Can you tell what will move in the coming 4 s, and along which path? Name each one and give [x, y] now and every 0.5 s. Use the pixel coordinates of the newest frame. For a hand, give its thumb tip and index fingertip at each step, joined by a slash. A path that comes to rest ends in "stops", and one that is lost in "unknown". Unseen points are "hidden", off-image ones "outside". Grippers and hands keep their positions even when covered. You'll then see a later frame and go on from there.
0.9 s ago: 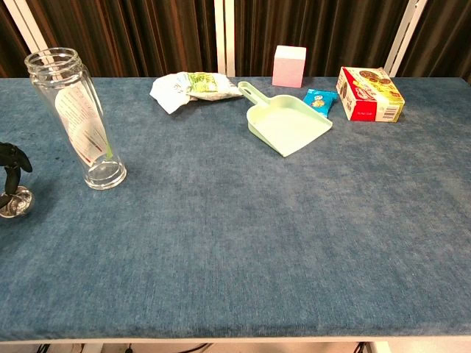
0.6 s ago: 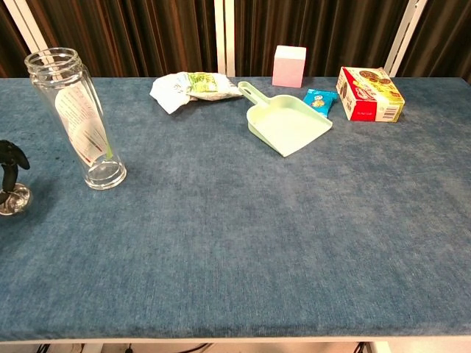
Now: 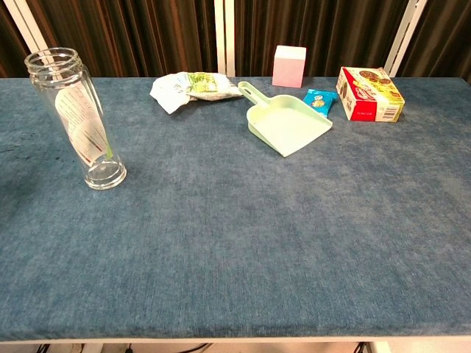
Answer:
metal tea strainer: hidden hidden [22, 22] [46, 43] [46, 54] [52, 64] [58, 71] stops
left hand: outside outside [13, 9]/[15, 4] [40, 30]/[42, 26] [40, 40]/[42, 36] [44, 46]/[50, 43] [45, 46]/[63, 46] outside outside

